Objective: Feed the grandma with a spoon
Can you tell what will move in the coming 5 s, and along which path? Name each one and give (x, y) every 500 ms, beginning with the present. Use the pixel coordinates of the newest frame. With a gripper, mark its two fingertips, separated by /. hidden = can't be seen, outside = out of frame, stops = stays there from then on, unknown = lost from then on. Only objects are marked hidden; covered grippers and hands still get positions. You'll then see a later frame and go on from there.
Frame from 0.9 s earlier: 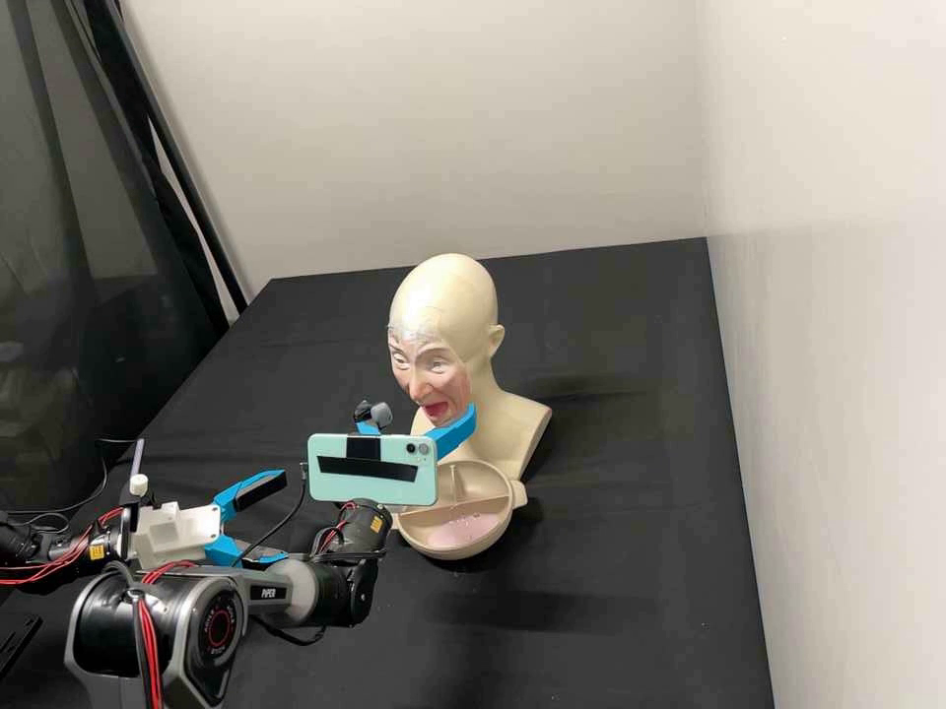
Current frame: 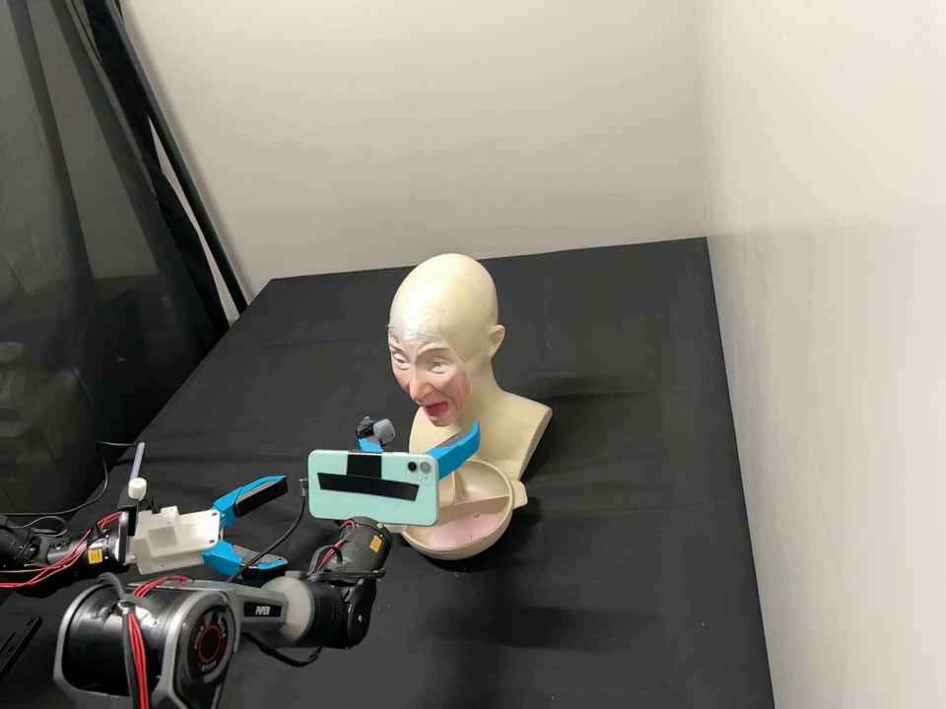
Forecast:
left gripper: (285, 480)/(287, 564) (287, 483)/(287, 569) (285, 485)/(283, 571) (284, 487)/(280, 574) (284, 489)/(279, 576) (284, 490)/(279, 577) stops
right gripper: (367, 418)/(477, 422) (383, 432)/(494, 445) (396, 445)/(489, 456) (411, 459)/(484, 469) (431, 478)/(485, 483) (443, 488)/(481, 491) (448, 489)/(479, 491) (453, 489)/(478, 491) (453, 479)/(475, 481) (448, 456)/(468, 457) (442, 432)/(462, 433)

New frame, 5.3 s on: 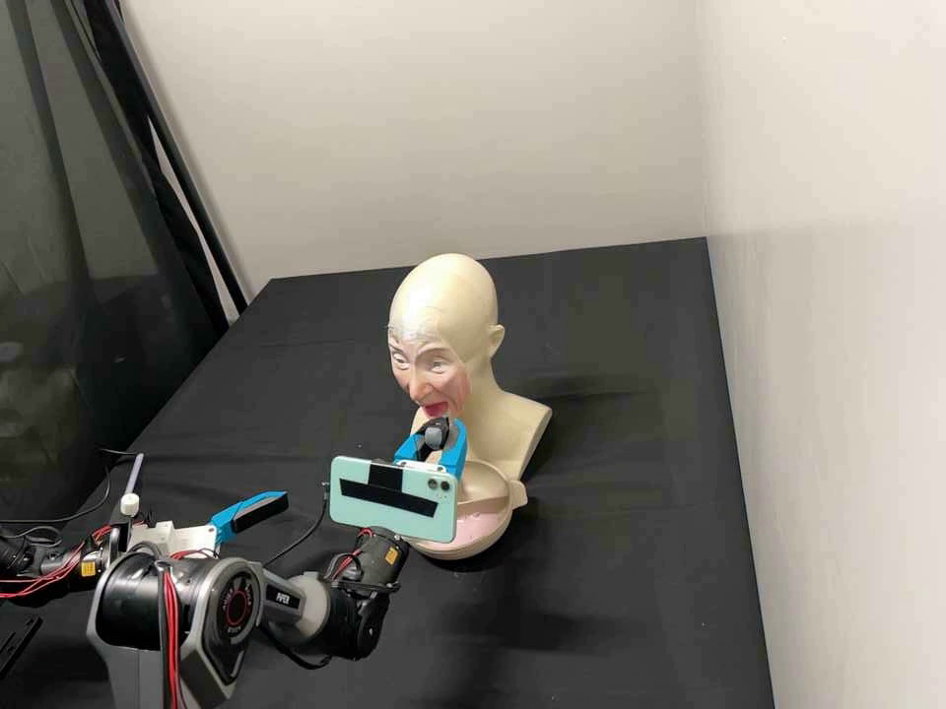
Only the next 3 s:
right gripper: (439, 418)/(458, 420) (414, 409)/(435, 409) (418, 403)/(438, 404) (412, 392)/(433, 393) (407, 386)/(428, 388) stops

